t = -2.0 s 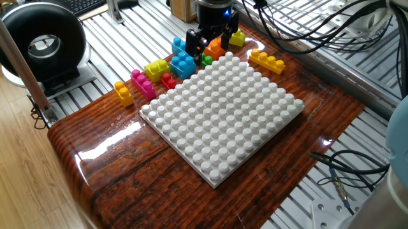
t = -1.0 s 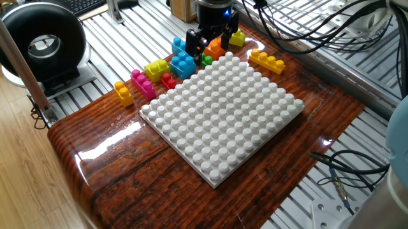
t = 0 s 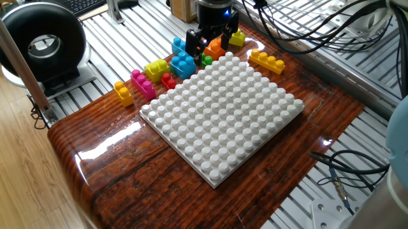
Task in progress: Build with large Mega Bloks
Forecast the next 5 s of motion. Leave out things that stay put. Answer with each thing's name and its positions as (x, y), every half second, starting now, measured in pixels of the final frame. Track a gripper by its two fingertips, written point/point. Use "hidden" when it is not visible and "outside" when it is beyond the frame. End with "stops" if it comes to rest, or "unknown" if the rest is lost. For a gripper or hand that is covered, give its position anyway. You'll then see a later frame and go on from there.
gripper: (199, 64)/(223, 50) (199, 64)/(223, 50) (199, 64)/(223, 50) (212, 66)/(213, 66) (215, 73)/(215, 73) (215, 74)/(215, 74) (219, 70)/(229, 64) (220, 70)/(233, 61) (222, 72)/(236, 61) (227, 72)/(241, 63) (237, 69)/(250, 60)

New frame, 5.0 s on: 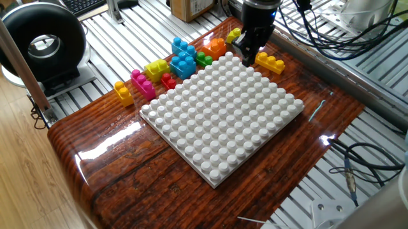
gripper: (246, 66)/(248, 65) (252, 61)/(253, 61) (254, 62)/(256, 61) (249, 62)/(260, 55) (264, 51)/(273, 45) (277, 42)/(285, 36) (287, 36)/(287, 36) (286, 36)/(290, 35) (282, 36)/(290, 31) (284, 38)/(291, 32) (280, 42)/(287, 36)

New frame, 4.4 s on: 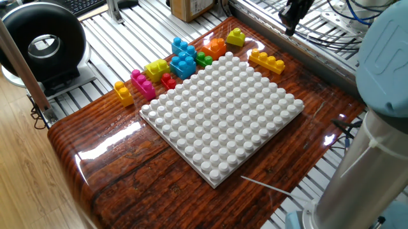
gripper: (287, 36)/(287, 36) (286, 37)/(290, 34) (282, 36)/(290, 31) (284, 38)/(291, 33) (280, 42)/(287, 37) (282, 42)/(283, 42) (287, 42)/(287, 42) (286, 45)/(290, 42) (276, 53)/(285, 47) (271, 61)/(280, 53) (271, 64)/(279, 56)

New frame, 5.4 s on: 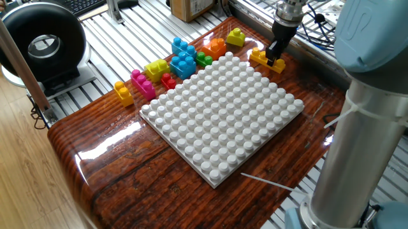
long yellow four-stud block: (267, 60) (269, 58) (270, 57) (270, 57) (269, 52) (260, 56) (256, 60) (254, 61) (254, 61) (249, 67) (246, 71)
gripper: (269, 66)/(274, 61) (272, 62)/(272, 62) (274, 58)/(274, 57) (273, 54)/(273, 54) (268, 55)/(268, 55) (264, 60)/(264, 60) (259, 64)/(260, 64) (256, 68)/(256, 68) (254, 72)/(254, 71) (251, 74)/(252, 74) (250, 75)/(250, 75)

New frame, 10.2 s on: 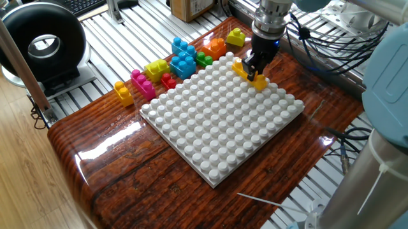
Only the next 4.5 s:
gripper: (253, 78)/(254, 78) (251, 80)/(252, 80) (251, 81)/(251, 80) (249, 82)/(253, 79) (246, 82)/(255, 77) (245, 82)/(254, 76) (246, 75)/(255, 69) (249, 63)/(257, 58) (252, 53)/(259, 47) (255, 48)/(261, 42)

